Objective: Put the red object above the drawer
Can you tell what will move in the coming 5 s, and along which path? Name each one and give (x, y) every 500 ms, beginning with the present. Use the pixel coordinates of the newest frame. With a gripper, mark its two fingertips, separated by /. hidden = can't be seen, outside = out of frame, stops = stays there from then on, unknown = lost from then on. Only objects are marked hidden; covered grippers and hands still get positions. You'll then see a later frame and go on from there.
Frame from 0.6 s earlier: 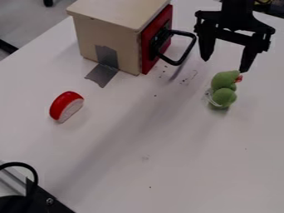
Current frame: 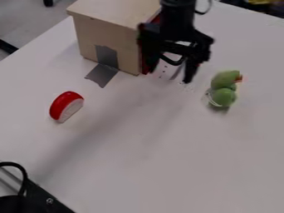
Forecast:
red and white toy sushi: (67, 107) (67, 107) (67, 107) (67, 107) (66, 105) (65, 91) (77, 42) (100, 0) (116, 0) (122, 1) (122, 2)
black robot gripper: (151, 72)/(186, 83) (97, 81)/(127, 93) (42, 89)/(67, 104) (41, 100)/(65, 113) (48, 106)/(69, 118) (54, 97)/(69, 105) (65, 48)/(83, 54) (90, 4)/(107, 9) (105, 4)/(123, 8) (110, 7)/(130, 12) outside

